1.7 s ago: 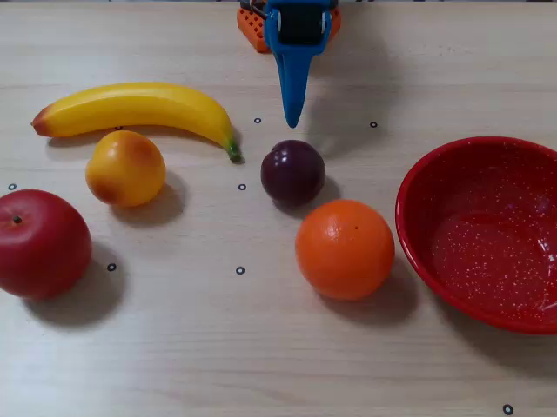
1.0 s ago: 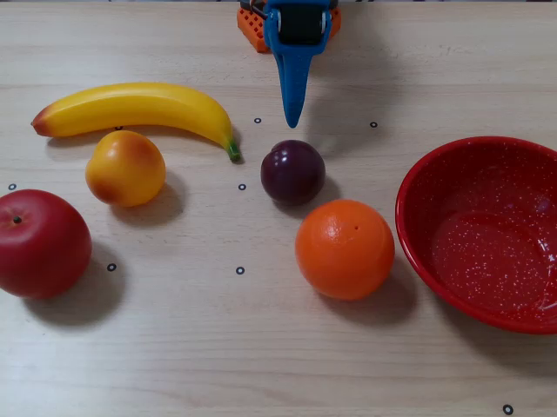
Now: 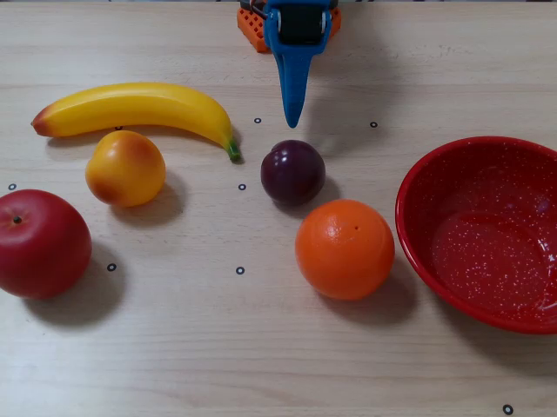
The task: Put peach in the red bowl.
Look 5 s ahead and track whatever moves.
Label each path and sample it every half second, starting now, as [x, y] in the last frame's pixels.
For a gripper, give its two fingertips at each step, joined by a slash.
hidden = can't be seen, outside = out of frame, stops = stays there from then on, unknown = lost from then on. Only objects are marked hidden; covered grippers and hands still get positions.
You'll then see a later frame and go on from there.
blue robot gripper: [292, 127]/[292, 123] [292, 127]/[292, 123] [292, 127]/[292, 123] [292, 127]/[292, 123] [290, 127]/[289, 124] [285, 129]/[284, 125] [265, 99]/[265, 96] [221, 99]/[221, 95] [176, 98]/[177, 94] [131, 98]/[132, 94] [118, 111]/[123, 105]

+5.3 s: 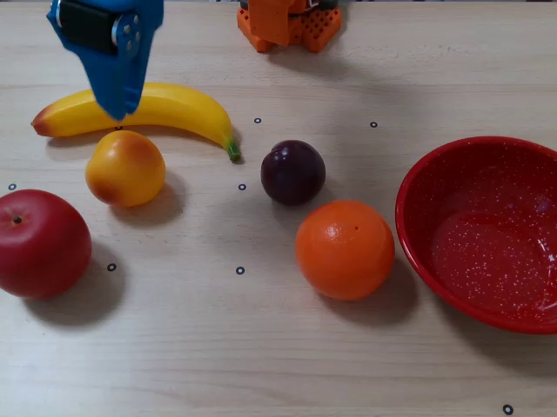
yellow-orange peach: [125, 169] [125, 169] [125, 169] [125, 169] [125, 169] [125, 169] [125, 169] [124, 168] [115, 168] [107, 168] [104, 169]
blue robot gripper: [119, 119]/[131, 112] [108, 158]/[152, 130] [108, 164]/[152, 117] [106, 171]/[128, 104] [109, 182]/[126, 107] [126, 198]/[129, 121] [134, 208]/[127, 129] [136, 214]/[125, 135] [130, 215]/[124, 137] [123, 215]/[123, 139] [117, 216]/[121, 141]

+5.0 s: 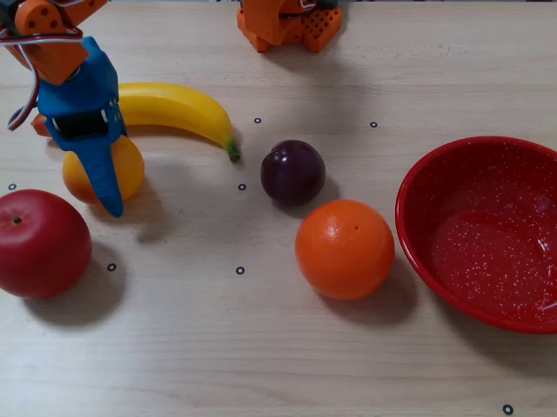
yellow-orange peach: [104, 169] [103, 170] [93, 170] [80, 172] [77, 173] [66, 172] [55, 171] [48, 176] [43, 180] [50, 175] [63, 167]
blue robot gripper: [117, 216]/[121, 141] [116, 217]/[119, 142] [112, 207]/[103, 139] [115, 210]/[97, 145] [114, 210]/[87, 149] [105, 211]/[71, 154] [95, 212]/[55, 160] [88, 215]/[46, 163] [81, 215]/[40, 164] [87, 207]/[41, 161] [103, 195]/[48, 156]

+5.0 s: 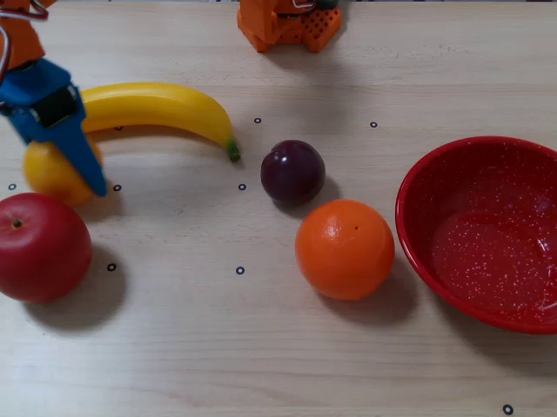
yellow-orange peach: [63, 167] [71, 119] [103, 90] [166, 96] [296, 87] [425, 64] [481, 102] [488, 179] [499, 231] [501, 233] [536, 240]
blue robot gripper: [103, 195]/[48, 156] [108, 154]/[55, 111] [140, 129]/[83, 82] [209, 139]/[140, 85] [351, 126]/[260, 75] [495, 93]/[381, 54] [550, 128]/[437, 90] [548, 208]/[448, 166] [553, 257]/[459, 223] [555, 259]/[459, 229] [555, 240]/[488, 234]

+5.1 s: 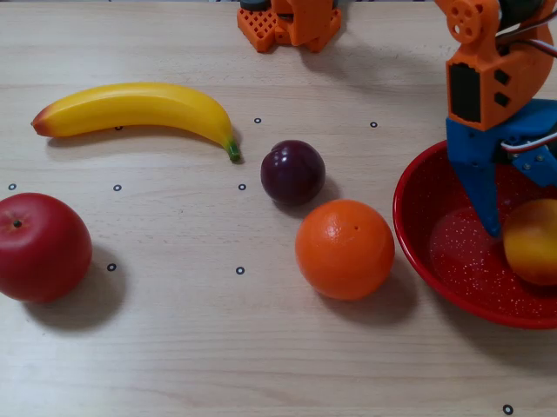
blue robot gripper: [555, 235]/[495, 235] [555, 226]/[507, 254] [474, 189]/[465, 191] [365, 99]/[361, 99] [335, 83]/[333, 84] [306, 67]/[305, 69] [295, 79]/[294, 80] [295, 110]/[295, 108] [296, 129]/[295, 125] stops

